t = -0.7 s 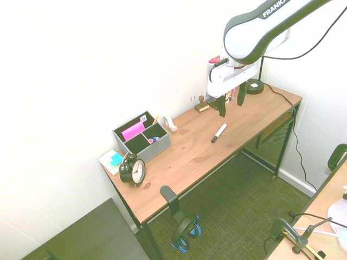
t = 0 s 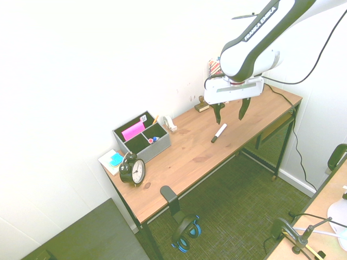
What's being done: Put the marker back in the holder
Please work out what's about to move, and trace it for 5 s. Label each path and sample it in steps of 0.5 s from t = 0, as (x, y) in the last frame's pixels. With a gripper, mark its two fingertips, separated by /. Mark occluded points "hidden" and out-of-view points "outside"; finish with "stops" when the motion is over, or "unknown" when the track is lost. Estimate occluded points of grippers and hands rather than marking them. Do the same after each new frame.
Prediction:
white marker with black cap: (219, 133) (219, 133) (219, 133) (219, 133) (219, 133) (219, 133) (198, 130) (173, 129) (147, 141) (134, 148) (131, 147)
robot gripper: (219, 124)/(240, 120) (212, 131)/(233, 129) (206, 137)/(226, 138) (203, 140)/(221, 141) (202, 142)/(216, 142) (209, 142)/(216, 142) (191, 138)/(196, 140) (168, 138)/(173, 139) (139, 147)/(145, 149) (126, 152)/(130, 155) (122, 151)/(126, 154)

